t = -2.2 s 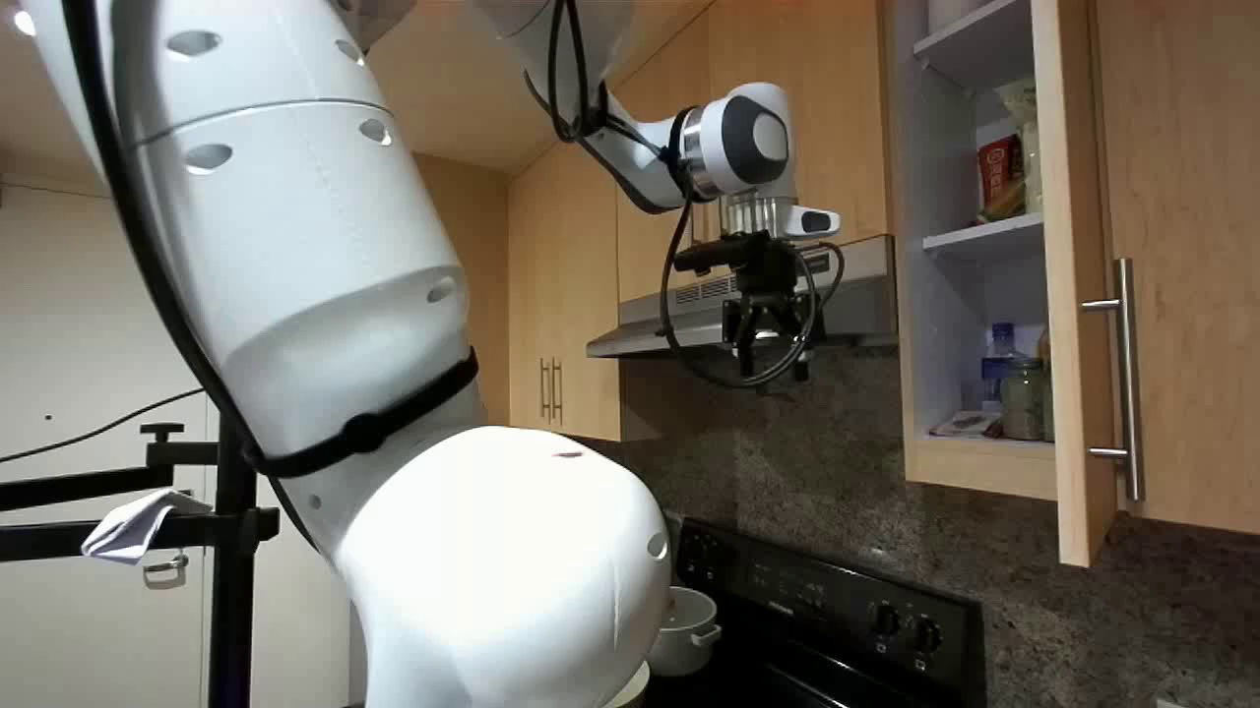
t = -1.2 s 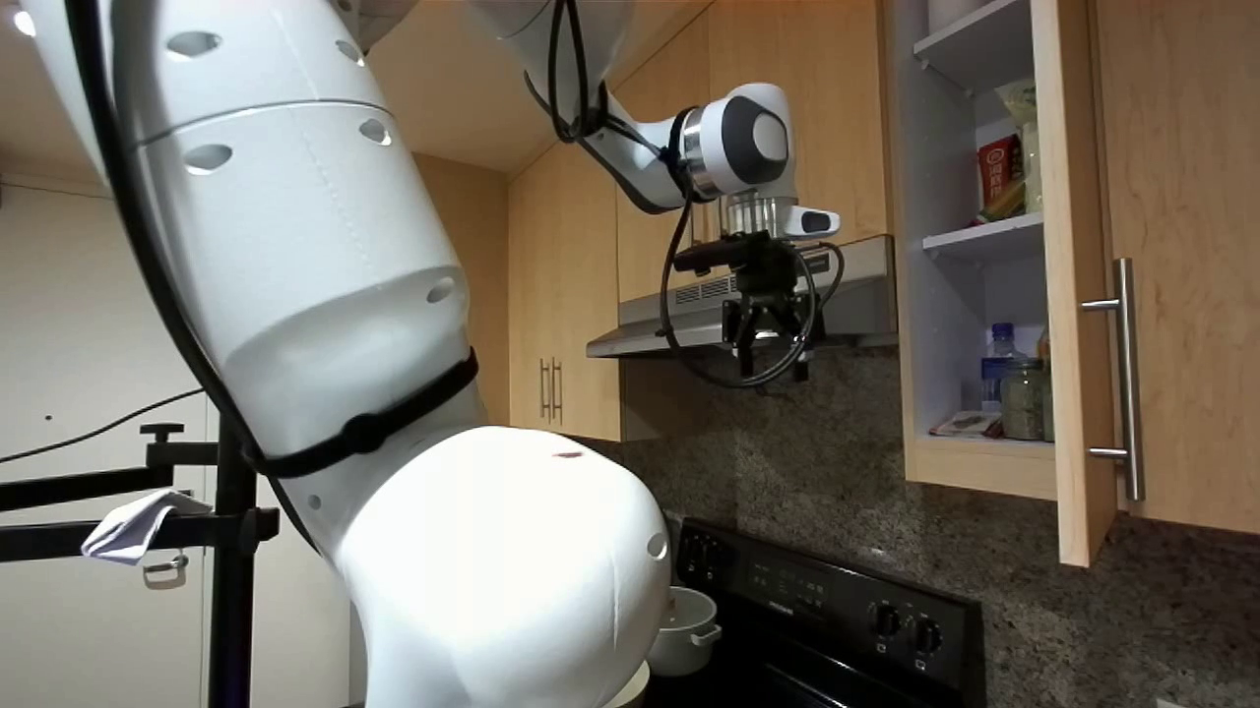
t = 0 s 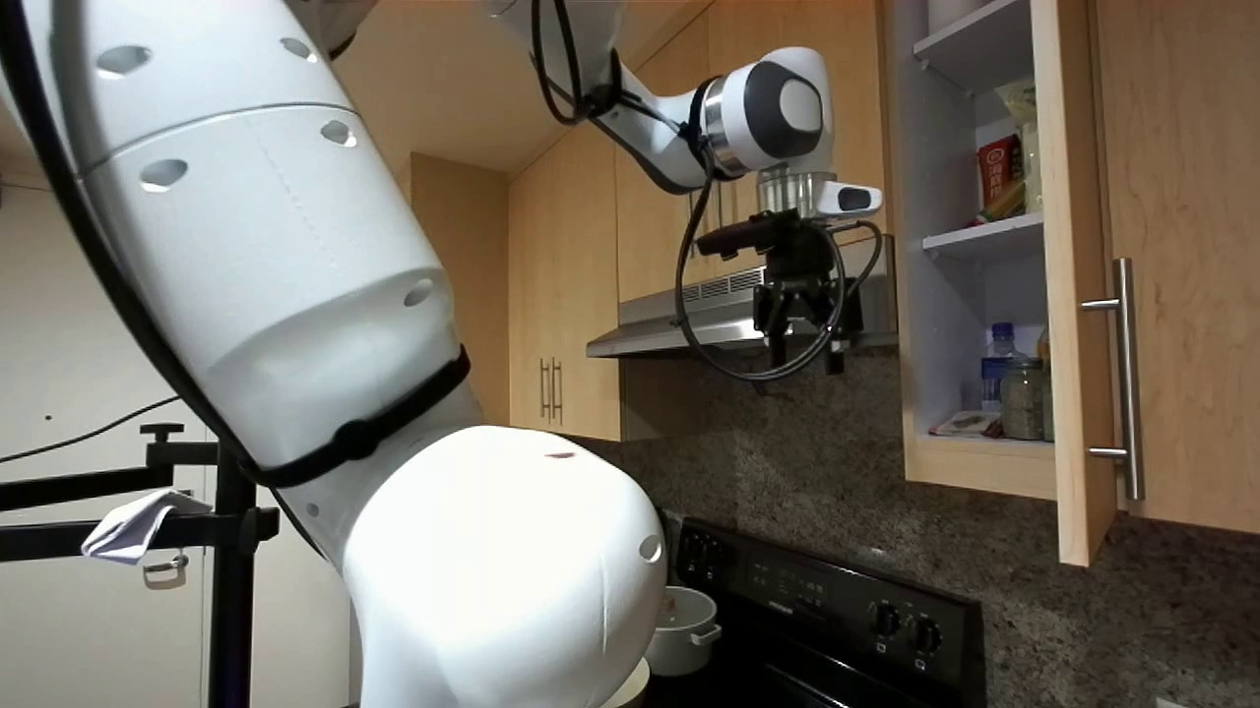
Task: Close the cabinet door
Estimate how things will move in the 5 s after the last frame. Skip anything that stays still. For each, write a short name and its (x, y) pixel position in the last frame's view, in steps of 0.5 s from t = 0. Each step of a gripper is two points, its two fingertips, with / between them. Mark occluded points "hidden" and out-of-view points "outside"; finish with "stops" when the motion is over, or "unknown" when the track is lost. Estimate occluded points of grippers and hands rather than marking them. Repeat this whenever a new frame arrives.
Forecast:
wooden cabinet door with metal handle: (1075, 271) (1075, 271) (1075, 271) (1075, 271) (1077, 271) (1058, 268) (1024, 263) (1001, 258) (991, 255) stops
gripper: (832, 375)/(780, 369) (891, 339)/(829, 339) (995, 252)/(904, 268) (1164, 162)/(1039, 187) (1221, 105)/(1092, 133) outside/(1132, 128) (1112, 119)/(1014, 133) (977, 186)/(906, 187) (912, 221)/(853, 220) (899, 233)/(846, 230) (897, 218)/(844, 217)

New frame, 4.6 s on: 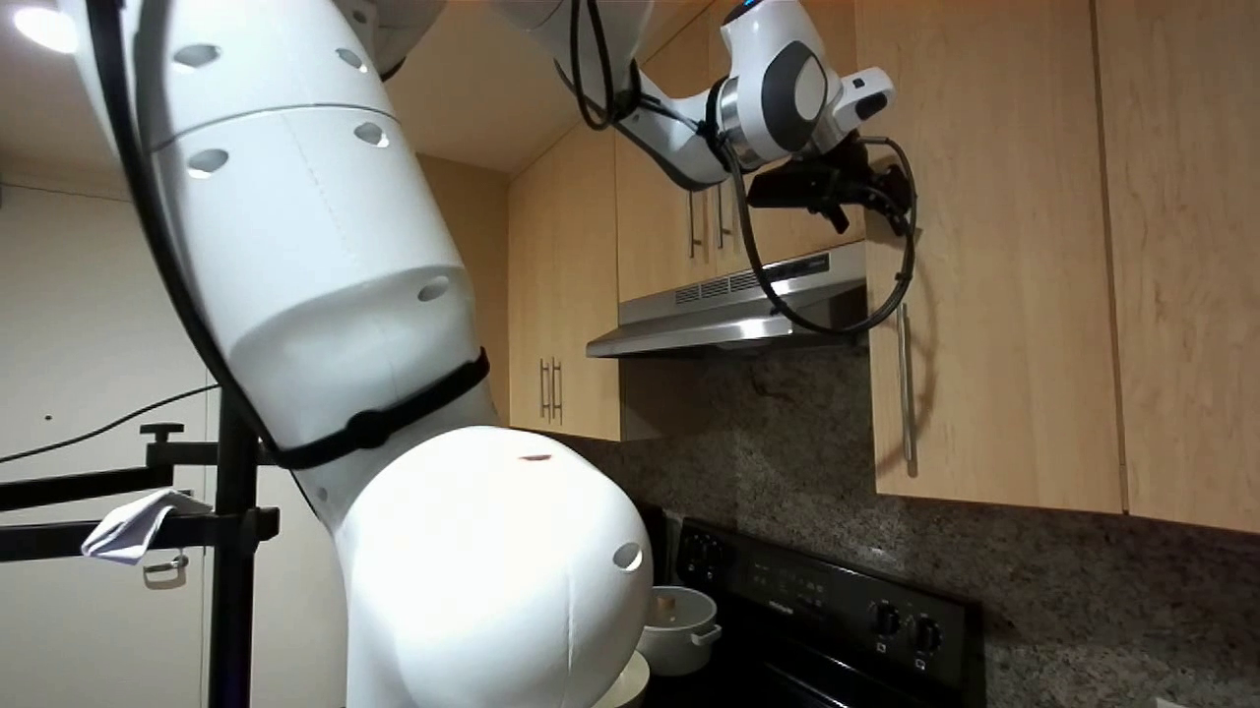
gripper: (900, 232)/(847, 229) (896, 216)/(842, 215) (899, 216)/(846, 216) (908, 212)/(855, 212) (913, 210)/(860, 210) (915, 215)/(863, 216) (896, 232)/(845, 232) (902, 234)/(850, 238) (921, 252)/(865, 257) (926, 299)/(868, 299) (944, 344)/(882, 341)

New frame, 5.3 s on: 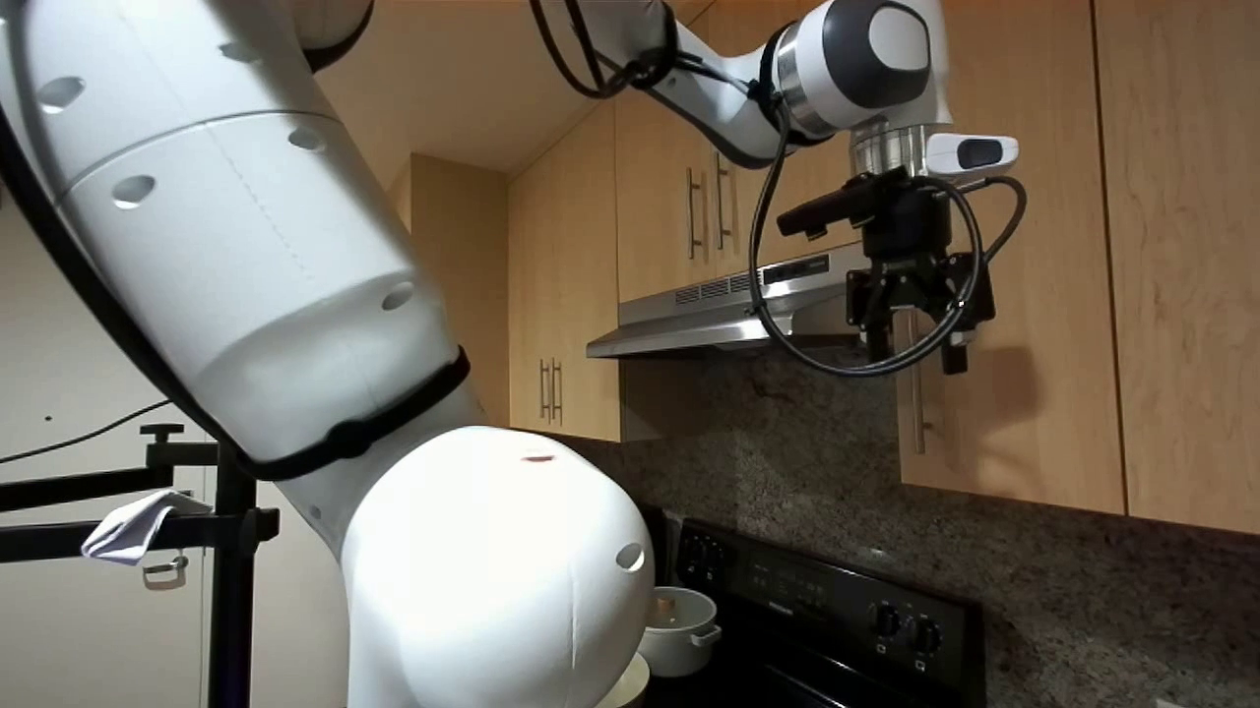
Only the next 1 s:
gripper: (954, 372)/(884, 366) (980, 409)/(885, 412) (988, 436)/(878, 442)

